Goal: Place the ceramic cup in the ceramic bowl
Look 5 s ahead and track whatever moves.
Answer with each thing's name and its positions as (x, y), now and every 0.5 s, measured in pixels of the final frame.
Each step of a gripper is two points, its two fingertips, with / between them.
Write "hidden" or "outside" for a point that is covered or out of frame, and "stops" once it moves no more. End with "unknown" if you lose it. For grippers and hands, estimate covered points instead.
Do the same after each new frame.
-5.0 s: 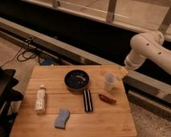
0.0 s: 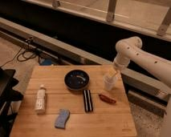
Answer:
robot's right gripper: (109, 78)/(121, 69) (99, 79)/(108, 68) (91, 85)/(100, 73) (100, 83)/(110, 72) (106, 83)/(118, 73) (104, 84)/(116, 74) (101, 87)/(113, 76) (99, 90)/(110, 80) (100, 89)/(111, 80) (101, 89)/(112, 80) (102, 88)/(112, 80)

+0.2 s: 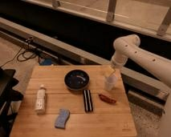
robot's right gripper: (106, 77)/(118, 67) (94, 83)/(102, 71) (93, 85)/(102, 73) (104, 83)/(116, 73) (105, 83)/(117, 73) (103, 85)/(114, 75) (100, 88)/(111, 77) (100, 91)/(110, 81) (100, 89)/(111, 80) (101, 88)/(112, 79) (103, 88)/(110, 83)

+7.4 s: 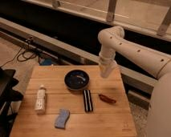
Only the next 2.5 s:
translucent plastic cup: (108, 68) (105, 66) (101, 65) (93, 65) (84, 65) (77, 65)
robot's right gripper: (103, 71)/(104, 70) (100, 70)/(101, 69) (96, 69)/(97, 68) (93, 67)/(94, 66) (77, 66)/(79, 64) (74, 70)/(76, 67)

